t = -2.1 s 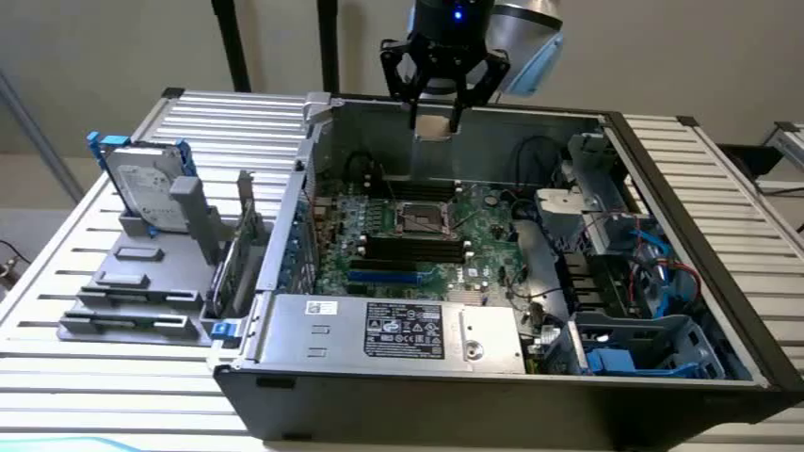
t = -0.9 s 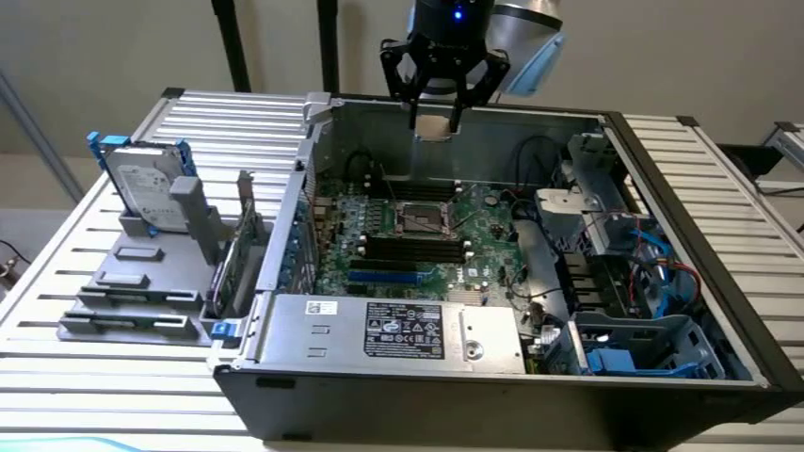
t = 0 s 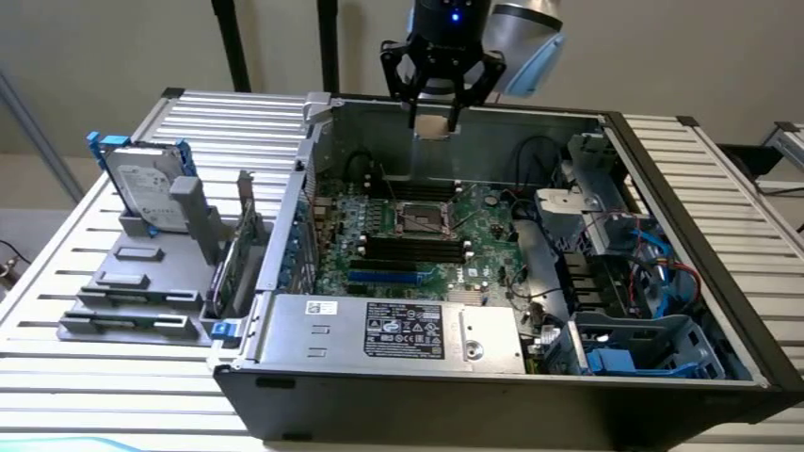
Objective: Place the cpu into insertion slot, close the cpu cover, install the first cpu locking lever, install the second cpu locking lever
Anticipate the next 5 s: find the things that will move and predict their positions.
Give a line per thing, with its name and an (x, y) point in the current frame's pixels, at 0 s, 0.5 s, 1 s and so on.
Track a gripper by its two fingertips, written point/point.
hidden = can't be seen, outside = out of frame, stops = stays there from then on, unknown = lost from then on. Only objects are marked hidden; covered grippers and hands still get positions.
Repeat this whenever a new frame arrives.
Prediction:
gripper: (448, 129)/(413, 125) (448, 130)/(415, 127) (458, 135)/(425, 132) (458, 136)/(425, 133) (459, 138)/(426, 134) (459, 140)/(426, 134) (459, 142)/(427, 134) (459, 144)/(428, 135) stops

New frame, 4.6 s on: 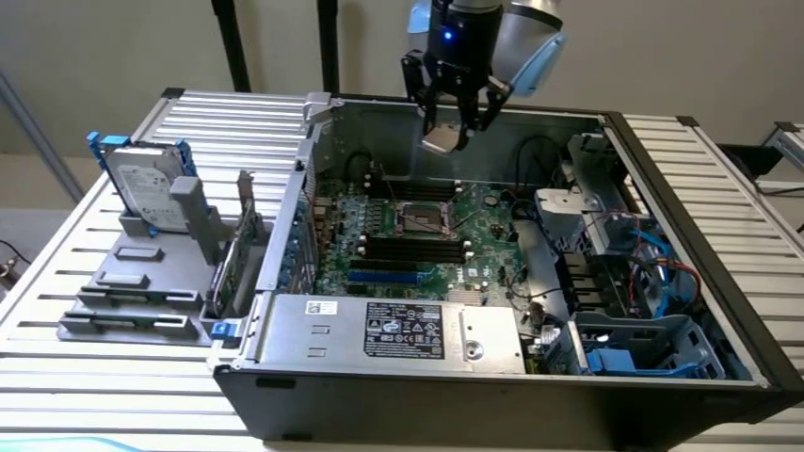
gripper: (459, 148)/(430, 136) (459, 150)/(431, 136) (458, 151)/(433, 137) (458, 153)/(434, 137) (457, 155)/(435, 138) (456, 156)/(437, 139) (455, 158)/(439, 139) (454, 159)/(440, 140) stops

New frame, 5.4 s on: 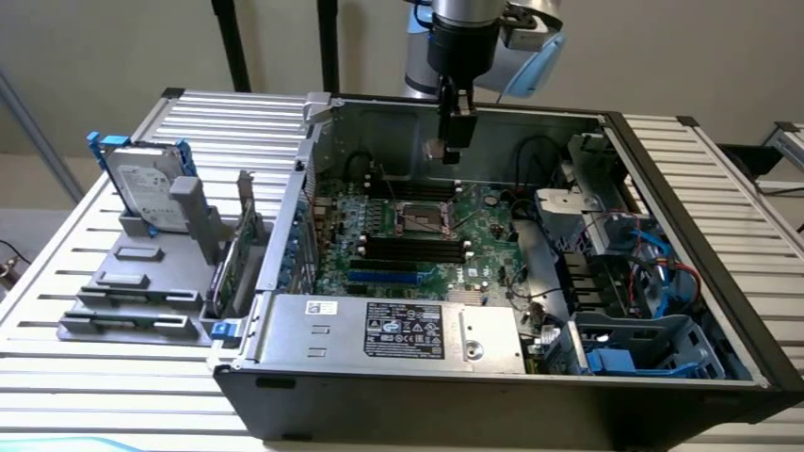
silver square CPU: (441, 148) (433, 154) (432, 157) (431, 159) (431, 163) (431, 167) (431, 172) (431, 178) (431, 182) (428, 186) (425, 190)
gripper: (449, 163)/(445, 144) (440, 170)/(437, 150) (438, 172)/(435, 152) (437, 176)/(434, 155) (437, 181)/(434, 159) (437, 185)/(434, 162) (436, 190)/(433, 167) (436, 196)/(433, 173) (438, 199)/(434, 176) (435, 203)/(432, 180) (433, 207)/(429, 184)

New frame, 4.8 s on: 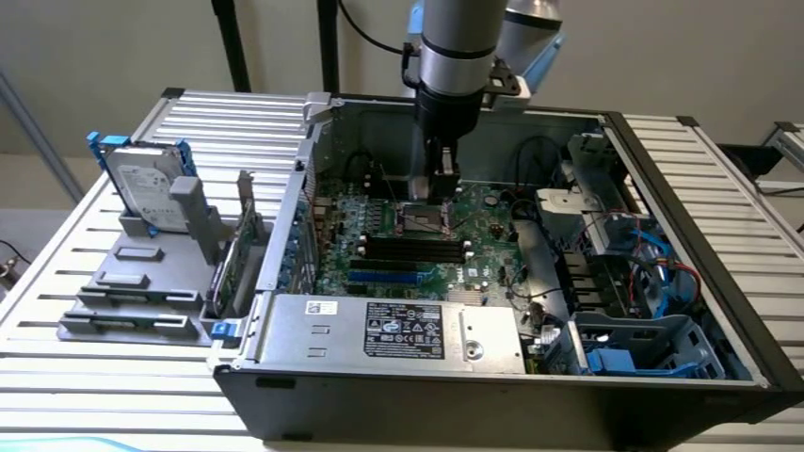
silver square CPU: (426, 188) (425, 191) (424, 194) (423, 197) (423, 200) (424, 202) (425, 204) (425, 206) stops
gripper: (434, 205)/(430, 182) (432, 209)/(429, 186) (431, 212)/(428, 190) (431, 215)/(428, 193) (430, 218)/(428, 196) (431, 221)/(428, 199) (431, 223)/(429, 202) (431, 226)/(428, 204) stops

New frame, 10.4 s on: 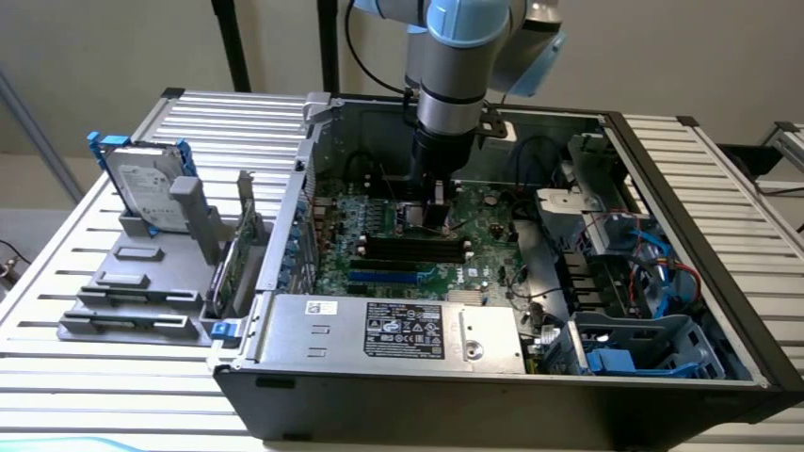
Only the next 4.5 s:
gripper: (427, 236)/(426, 214) (428, 237)/(426, 212) (428, 233)/(426, 209) (427, 225)/(426, 201) (422, 217)/(421, 203) (414, 210)/(414, 205) (406, 208)/(406, 208) stops

